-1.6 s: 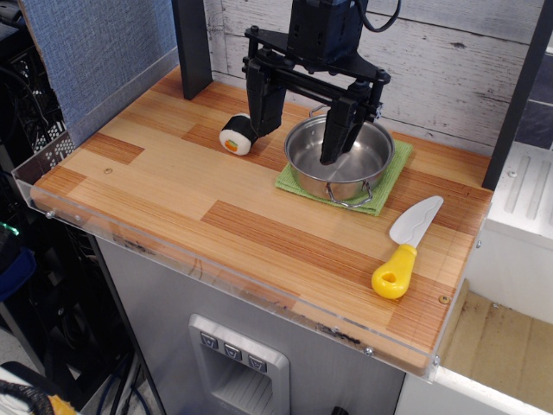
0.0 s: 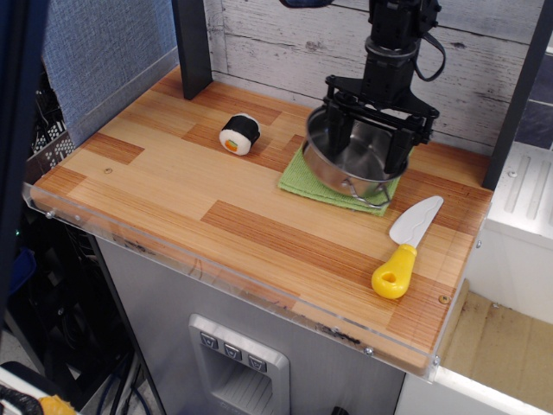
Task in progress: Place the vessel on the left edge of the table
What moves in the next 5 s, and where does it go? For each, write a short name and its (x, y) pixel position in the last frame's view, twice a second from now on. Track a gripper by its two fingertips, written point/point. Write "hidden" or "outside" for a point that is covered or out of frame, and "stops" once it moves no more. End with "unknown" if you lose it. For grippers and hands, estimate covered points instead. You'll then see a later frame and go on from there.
silver metal pot: (354, 156) (351, 160) (350, 161) (349, 160) (347, 160) (339, 157) (319, 141) (265, 114) (149, 120) (128, 137) (128, 130)
black robot gripper: (336, 152)/(391, 172) (340, 118)/(399, 137) (359, 121)/(418, 142) (370, 140)/(417, 158) (373, 165)/(400, 177) (375, 167)/(390, 174) (352, 131)/(364, 137) (285, 83)/(296, 86) (162, 89)/(174, 93) (142, 112)/(154, 117) (150, 110)/(166, 114)

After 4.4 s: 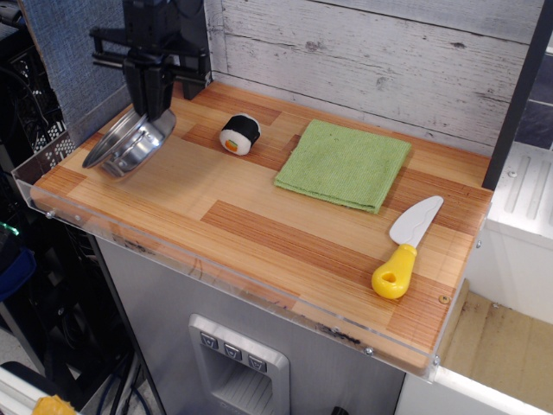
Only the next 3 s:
silver metal pot: (130, 141) (124, 128) (143, 140) (149, 141) stops
black robot gripper: (143, 114)/(155, 119) (146, 108)/(160, 112) (168, 120)/(189, 123) (173, 113)/(226, 123) (182, 62)/(241, 74) (214, 66)/(269, 88) (212, 67)/(266, 88)

